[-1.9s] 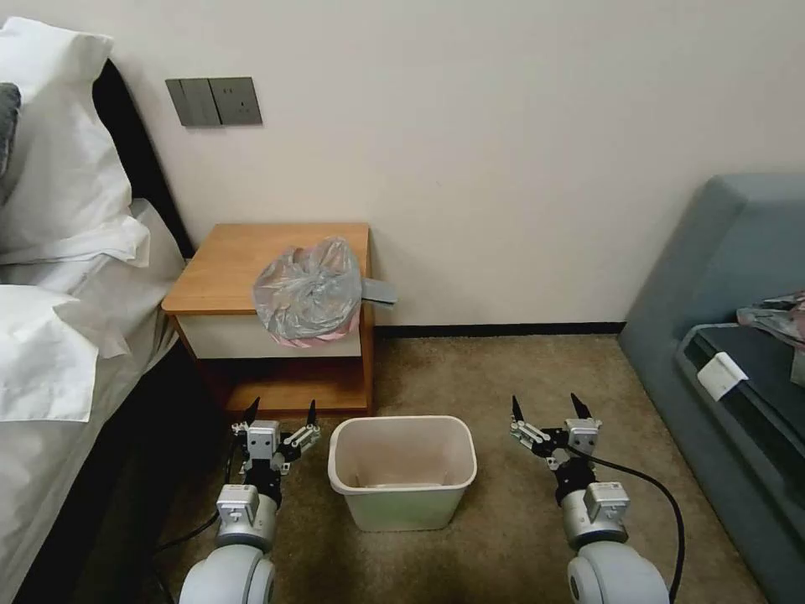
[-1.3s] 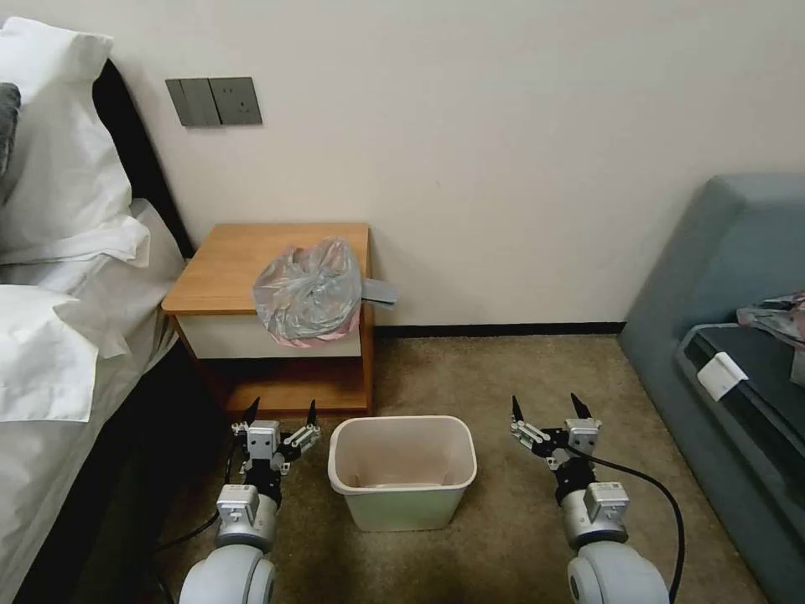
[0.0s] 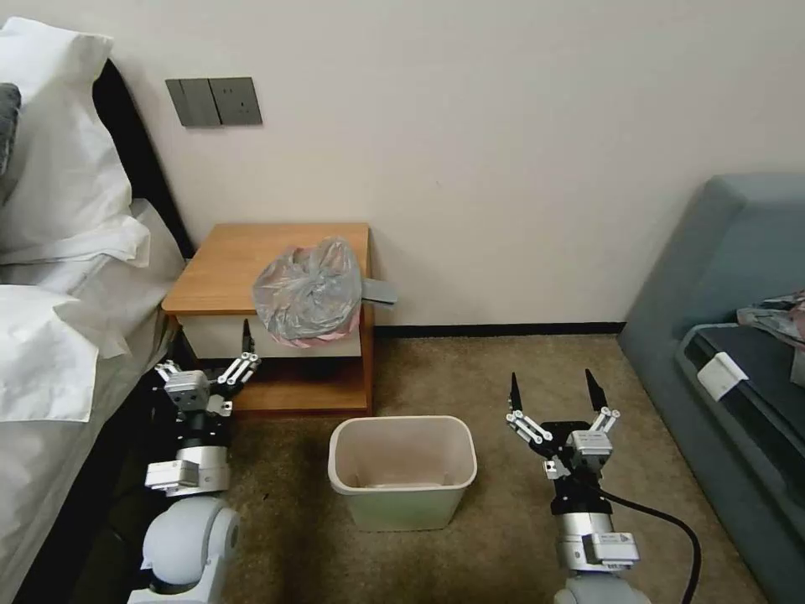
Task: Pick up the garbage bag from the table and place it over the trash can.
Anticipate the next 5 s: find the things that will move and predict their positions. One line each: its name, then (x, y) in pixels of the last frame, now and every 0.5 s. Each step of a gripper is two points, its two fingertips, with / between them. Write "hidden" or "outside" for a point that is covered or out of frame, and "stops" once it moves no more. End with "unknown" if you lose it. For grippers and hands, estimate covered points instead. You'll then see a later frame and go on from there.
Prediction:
grey garbage bag with pink edge: (312, 292) (312, 292) (312, 292) (312, 292) (312, 292) (312, 292) (313, 292) (314, 293) (314, 293) (312, 296) (298, 321)
robot's left gripper: (184, 326)/(251, 320) (197, 357)/(259, 351) (186, 371)/(250, 362) (174, 385)/(238, 373) (161, 407)/(227, 392) (160, 414)/(228, 398) (160, 417)/(228, 400) (160, 418)/(227, 401) (160, 418)/(227, 401) (161, 418)/(228, 401) (157, 414)/(223, 395)
robot's right gripper: (586, 373)/(514, 376) (548, 339)/(489, 341) (441, 304)/(407, 285) (404, 312)/(380, 283) (395, 305)/(371, 276) (392, 311)/(370, 284) (386, 308)/(363, 282) (379, 298)/(366, 284) (373, 287)/(373, 287) (372, 288)/(372, 288) (363, 300)/(363, 300)

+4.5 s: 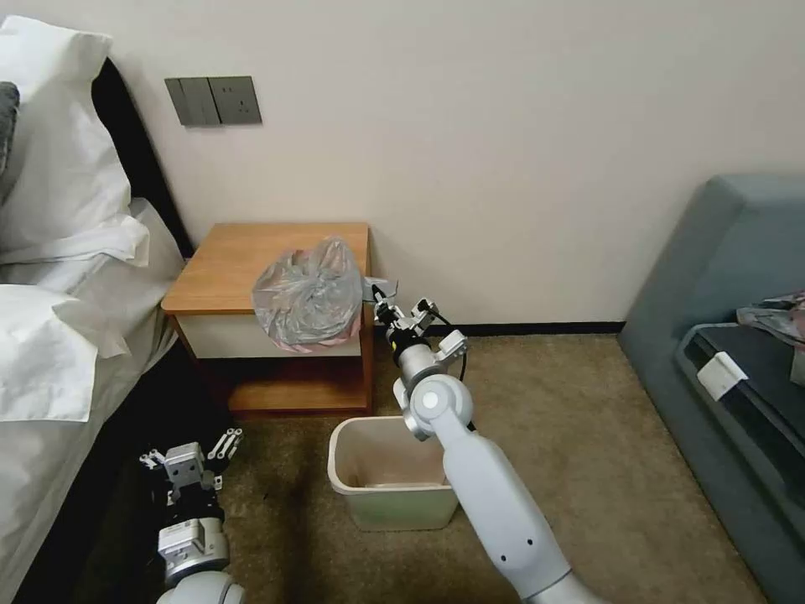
grey garbage bag with pink edge: (312, 296) (298, 321) (306, 372) (327, 455) (332, 459) (337, 457) (343, 450) (344, 450) (346, 450) (349, 451) (355, 453)
robot's left gripper: (161, 418)/(228, 401) (157, 414)/(223, 395) (154, 414)/(221, 395) (162, 417)/(228, 397) (164, 416)/(230, 396) (179, 405)/(241, 387) (199, 398)/(259, 385) (251, 408)/(308, 400) (290, 431)/(341, 436) (292, 438)/(339, 444) (311, 436)/(357, 438)
robot's right gripper: (372, 288)/(372, 288) (363, 300)/(363, 300) (372, 345)/(372, 345) (386, 432)/(386, 432) (398, 433)/(398, 433) (420, 454)/(399, 443) (487, 450)/(443, 427) (543, 420)/(499, 392) (556, 414)/(512, 382) (563, 405)/(518, 373) (565, 399)/(520, 366)

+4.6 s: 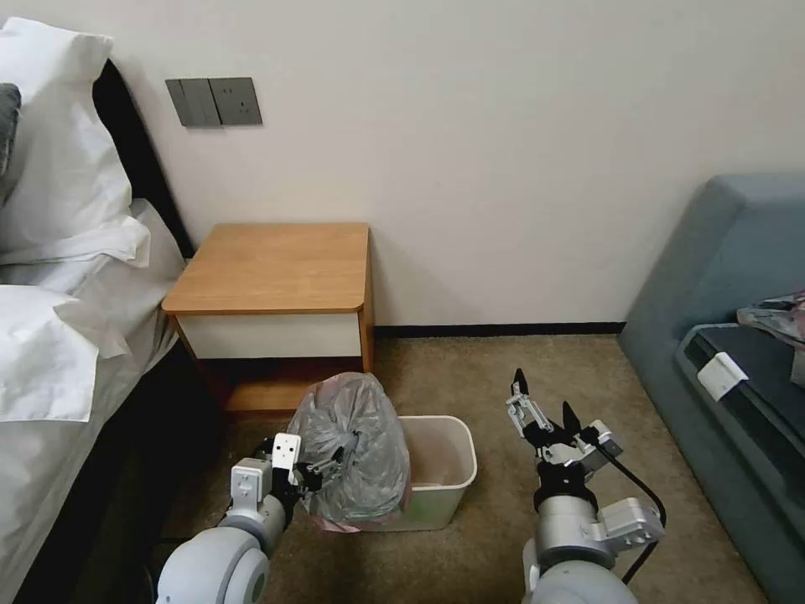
grey garbage bag with pink edge: (350, 452) (356, 453) (363, 454) (369, 456) (373, 459) (372, 469) (355, 448) (351, 425) (352, 404) stops
cream plastic trash can: (402, 471) (402, 471) (402, 471) (402, 471) (402, 471) (402, 482) (382, 451) (380, 429) (383, 412) stops
robot's left gripper: (295, 439)/(342, 444) (307, 431)/(353, 432) (298, 425)/(343, 431) (311, 429)/(356, 436) (328, 434)/(356, 439) (343, 446)/(347, 446) (318, 427)/(321, 427) (308, 382)/(312, 382) (312, 370)/(315, 370) stops
robot's right gripper: (563, 404)/(518, 371) (567, 400)/(522, 367) (569, 403)/(523, 369) (573, 402)/(527, 368) (575, 405)/(528, 371) (579, 403)/(531, 368) (562, 386)/(511, 360) (449, 355)/(399, 380) (420, 354)/(381, 377) (386, 338)/(347, 360) (380, 348)/(343, 374)

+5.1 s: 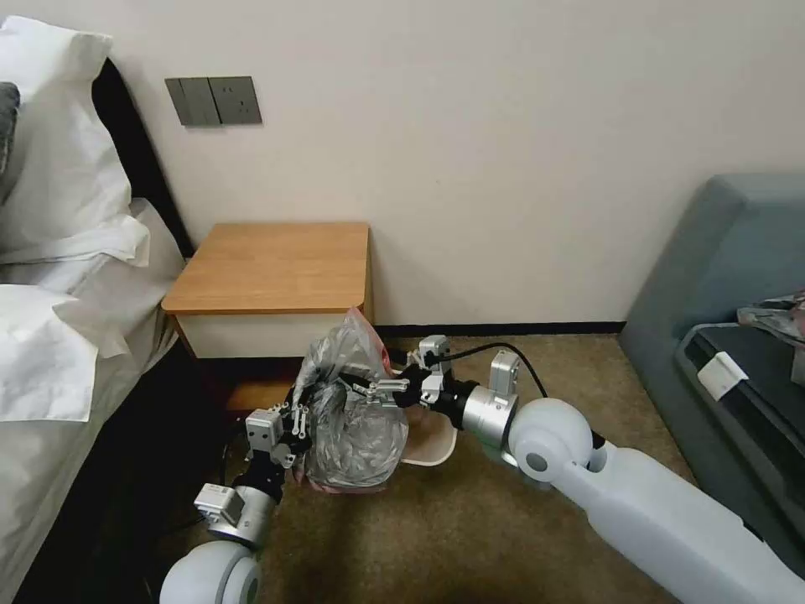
grey garbage bag with pink edge: (351, 405) (350, 407) (350, 408) (359, 412) (365, 413) (370, 411) (370, 407) (367, 404) (364, 400) (363, 394) (363, 391)
cream plastic trash can: (380, 414) (379, 413) (378, 411) (377, 411) (375, 409) (373, 405) (369, 400) (367, 397) (365, 395) (364, 390) (364, 387)
robot's left gripper: (309, 374)/(312, 375) (309, 377)/(313, 377) (306, 373)/(310, 374) (305, 373)/(309, 373) (305, 371)/(309, 372) (300, 367)/(304, 367) (299, 361)/(302, 361) (295, 361)/(298, 360) (289, 369)/(292, 368) stops
robot's right gripper: (378, 351)/(343, 376) (368, 359)/(353, 371) (361, 368)/(361, 368) (395, 362)/(395, 362) (424, 356)/(424, 356) (437, 354)/(437, 355) (447, 362)/(446, 362) (468, 361)/(453, 373) (503, 344)/(466, 373) (488, 371)/(446, 368) (460, 420)/(419, 426)

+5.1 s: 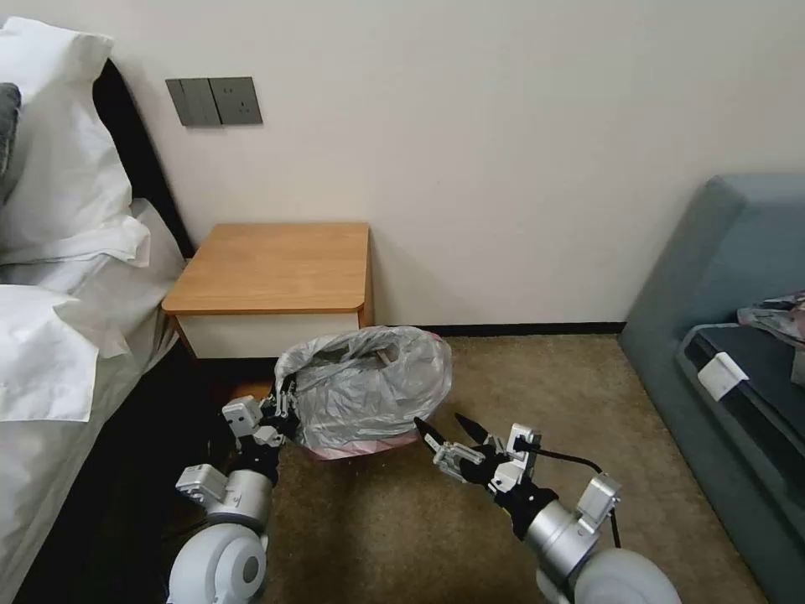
robot's left gripper: (289, 366)/(292, 365) (292, 368)/(295, 367) (291, 367)/(294, 366) (287, 365)/(290, 364) (289, 365)/(292, 364) (301, 378)/(303, 376) (295, 371)/(297, 370) (289, 366)/(292, 365) stops
robot's right gripper: (457, 419)/(417, 424) (443, 420)/(405, 425) (427, 422)/(406, 426) (415, 424)/(415, 424) (419, 429)/(419, 429) (436, 426)/(436, 426) (432, 442)/(432, 442) (425, 420)/(410, 428) (440, 416)/(406, 433) (430, 412)/(401, 426) (420, 410)/(409, 415)

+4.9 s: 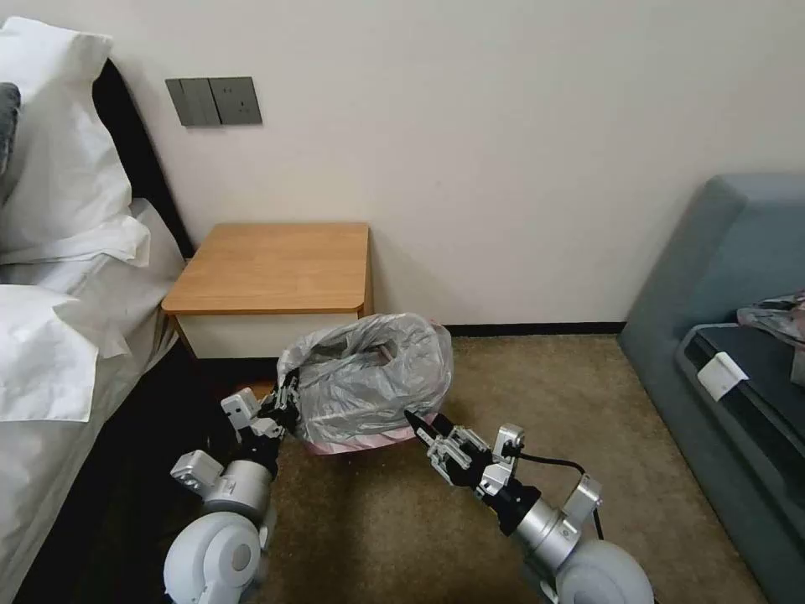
cream plastic trash can: (366, 379) (365, 381) (367, 380) (371, 383) (367, 380) (363, 381) (372, 386) (378, 389) stops
robot's left gripper: (293, 364)/(296, 363) (294, 366)/(297, 365) (296, 365)/(298, 364) (301, 373)/(303, 372) (298, 373)/(300, 372) (296, 370)/(298, 369) (302, 380)/(304, 379) stops
robot's right gripper: (421, 411)/(406, 417) (416, 412)/(416, 412) (421, 414)/(421, 414) (431, 413)/(431, 413) (429, 440)/(420, 446) (470, 423)/(438, 446) (481, 357)/(453, 352) (459, 365)/(439, 347) (452, 368)/(433, 351) (449, 364)/(434, 352) (444, 357)/(441, 355)

